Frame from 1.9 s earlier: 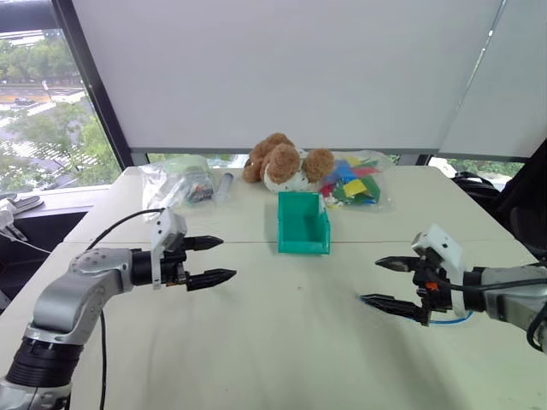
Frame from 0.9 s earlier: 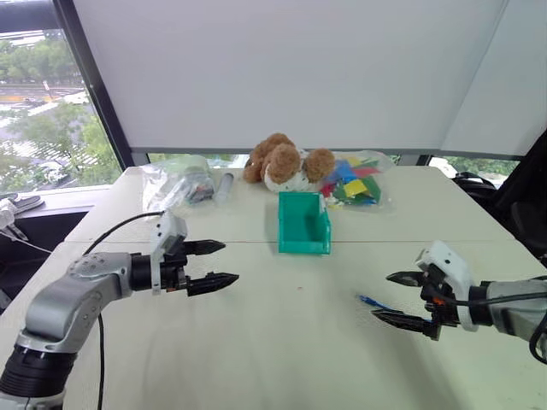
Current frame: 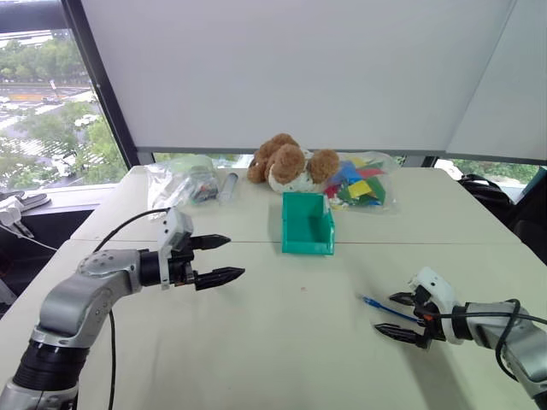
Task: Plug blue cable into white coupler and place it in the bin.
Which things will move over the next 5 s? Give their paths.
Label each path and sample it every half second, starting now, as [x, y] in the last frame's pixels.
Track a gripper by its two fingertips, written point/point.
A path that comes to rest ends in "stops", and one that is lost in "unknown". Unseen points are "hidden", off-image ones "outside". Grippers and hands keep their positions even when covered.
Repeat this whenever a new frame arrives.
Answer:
blue cable: [417, 317] [419, 319] [348, 309] [317, 313] [313, 314] [313, 314] [313, 316] [327, 259] [331, 238] [335, 232] [336, 230]
left gripper: [231, 240]/[245, 270] [235, 241]/[250, 272] [238, 237]/[252, 269] [243, 249]/[254, 285] [262, 277]/[262, 315] [266, 298]/[261, 337] [265, 312]/[263, 325] [274, 268]/[275, 275] [279, 249]/[278, 258] [278, 242]/[278, 257] [272, 237]/[275, 262]
right gripper: [388, 297]/[374, 326] [382, 311]/[380, 319] [310, 303]/[308, 309] [283, 295]/[282, 320] [304, 272]/[296, 308] [322, 260]/[310, 296] [325, 260]/[311, 296] [318, 271]/[299, 294] [288, 257]/[280, 266] [275, 246]/[273, 250] [277, 245]/[275, 249]

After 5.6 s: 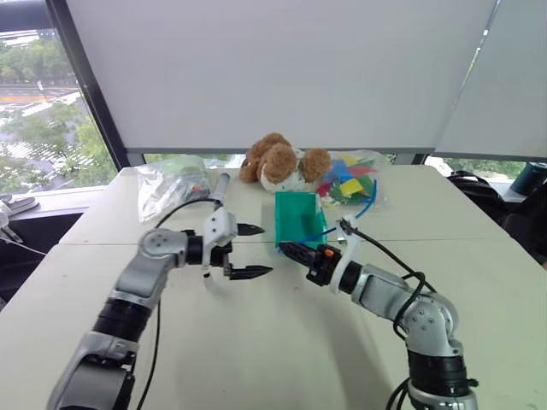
blue cable: [338, 226] [324, 209] [317, 206] [319, 204] [318, 201] [303, 220] [285, 236] [280, 255] [269, 255] [270, 255] [285, 240]
white coupler: [211, 278] [211, 278] [211, 278] [220, 282] [266, 303] [277, 305] [281, 305] [282, 306] [280, 306] [279, 307] [285, 299]
left gripper: [265, 231]/[273, 269] [208, 243]/[216, 276] [209, 264]/[217, 290] [226, 279]/[231, 290] [277, 305]/[277, 315] [286, 307]/[288, 317] [290, 307]/[291, 317] [291, 307]/[292, 317] [290, 307]/[291, 317] [287, 307]/[288, 317] [268, 277]/[269, 313]
right gripper: [279, 243]/[279, 248] [275, 255]/[271, 261] [269, 255]/[265, 261] [272, 255]/[269, 262] [284, 259]/[281, 266] [282, 277]/[280, 284] [276, 290]/[274, 297] [279, 294]/[278, 302] [275, 292]/[274, 300] [273, 293]/[273, 301] [281, 284]/[280, 291]

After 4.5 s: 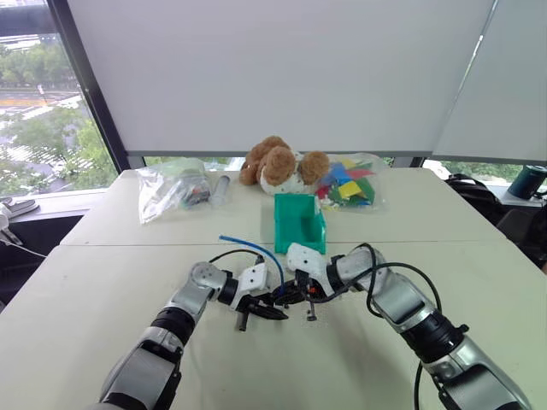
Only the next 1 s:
blue cable: [270, 255] [285, 240] [317, 150]
white coupler: [279, 307] [285, 299] [293, 213]
left gripper: [287, 307]/[288, 317] [268, 277]/[269, 313] [235, 255]/[249, 284]
right gripper: [273, 293]/[273, 301] [281, 284]/[280, 291] [294, 200]/[295, 204]

